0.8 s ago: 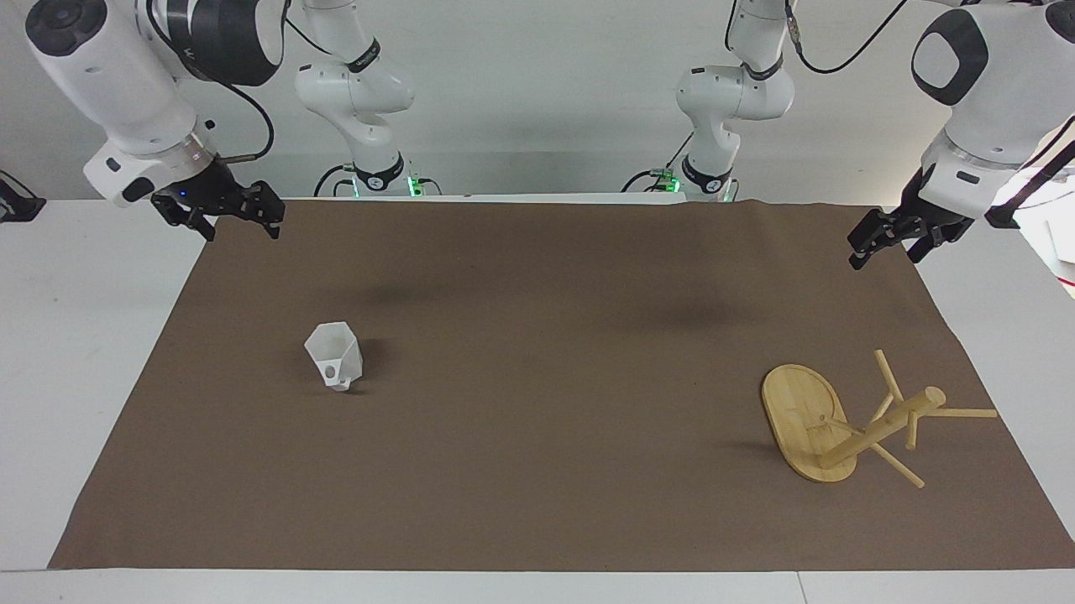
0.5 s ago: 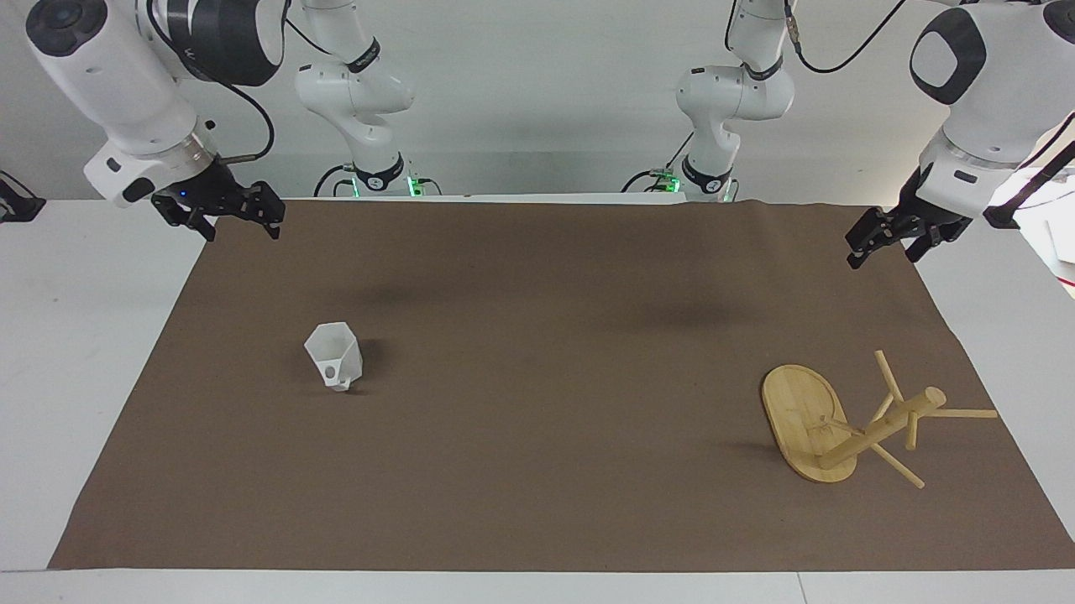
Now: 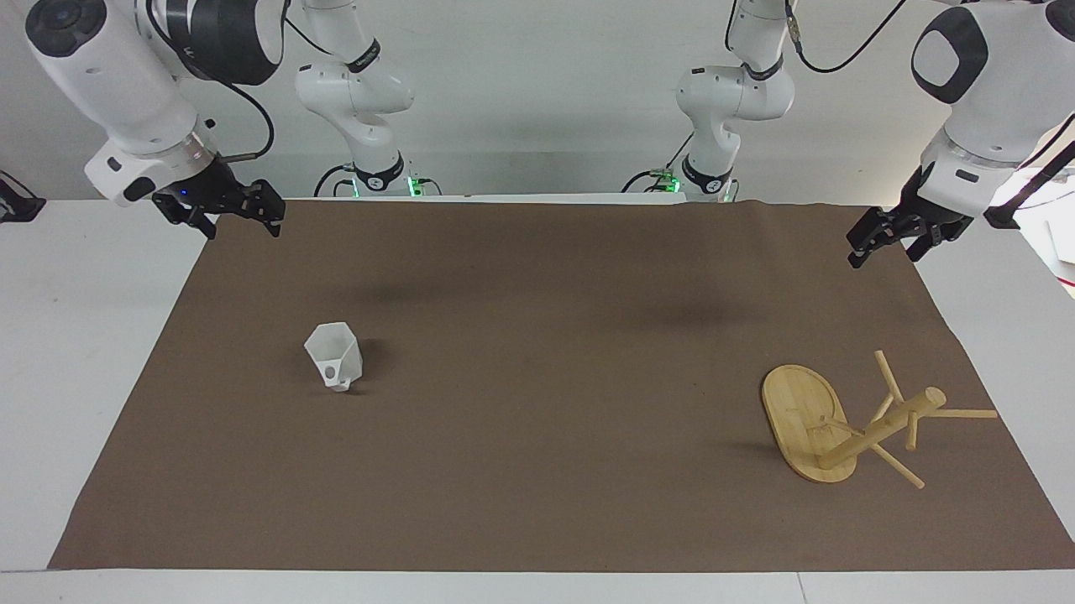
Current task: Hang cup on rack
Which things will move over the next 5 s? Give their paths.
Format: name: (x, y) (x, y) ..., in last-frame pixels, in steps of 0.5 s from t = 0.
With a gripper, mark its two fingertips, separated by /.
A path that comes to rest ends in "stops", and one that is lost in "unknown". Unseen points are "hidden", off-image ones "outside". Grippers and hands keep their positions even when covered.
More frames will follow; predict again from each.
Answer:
white faceted cup: (334, 356) (334, 356) (334, 356) (334, 356) (334, 356) (334, 356) (338, 354) (343, 352) (347, 349) (363, 346) (432, 352)
robot's left gripper: (858, 262)/(912, 255) (858, 262)/(912, 255) (858, 262)/(912, 255) (858, 262)/(912, 255) (858, 262)/(912, 255) (858, 262)/(912, 255) (858, 262)/(912, 255) (858, 262)/(912, 255) (858, 262)/(912, 255) (857, 262)/(912, 255) (773, 276)/(827, 268)
robot's right gripper: (215, 234)/(274, 232) (200, 263)/(259, 241) (195, 338)/(233, 294) (250, 363)/(267, 318) (310, 378)/(320, 338) (326, 378)/(334, 337) (336, 375)/(342, 335) (350, 375)/(355, 335) (361, 375)/(366, 334) (375, 368)/(377, 336) (448, 383)/(451, 346)

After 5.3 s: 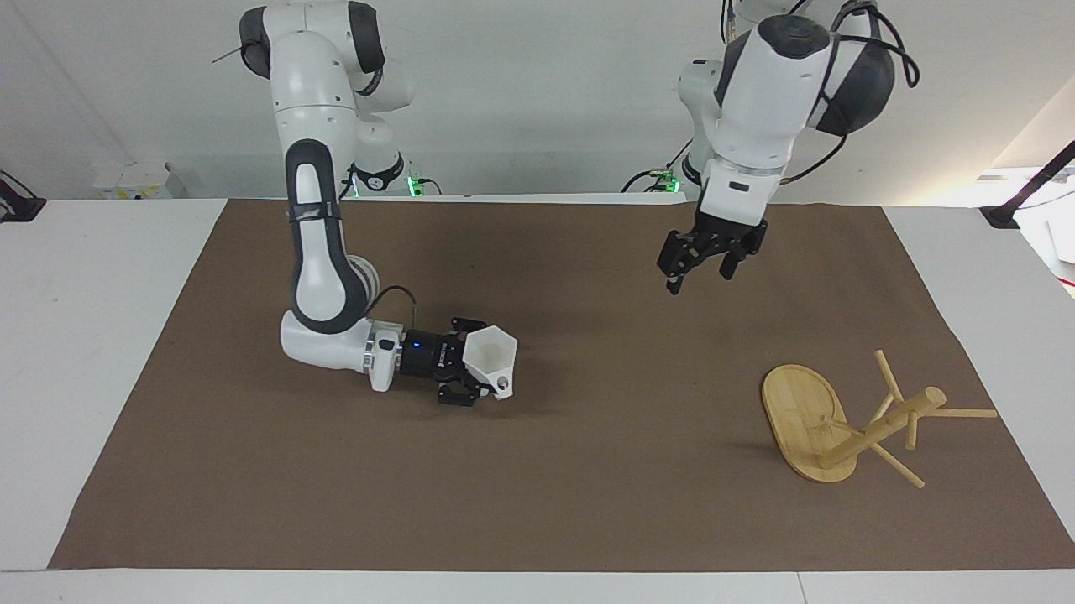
white faceted cup: (490, 359) (548, 354) (550, 355) (552, 358) (559, 368) (600, 401) (707, 444) (776, 421) (808, 420) (826, 430) (827, 442)
robot's left gripper: (677, 291)/(725, 277) (566, 328)/(613, 310) (556, 340)/(594, 325) (563, 349)/(569, 347) (577, 358)/(579, 357) (615, 379)/(617, 378) (730, 415)/(731, 415) (790, 391)/(790, 391) (812, 391)/(812, 391) (827, 390)/(828, 385) (820, 358)/(839, 331)
robot's right gripper: (505, 388)/(509, 350) (561, 380)/(566, 344) (558, 381)/(564, 344) (559, 384)/(566, 347) (543, 394)/(554, 347) (430, 410)/(447, 363) (275, 389)/(307, 343) (212, 292)/(267, 261) (189, 236)/(252, 228) (200, 221)/(261, 217) (205, 224)/(266, 219)

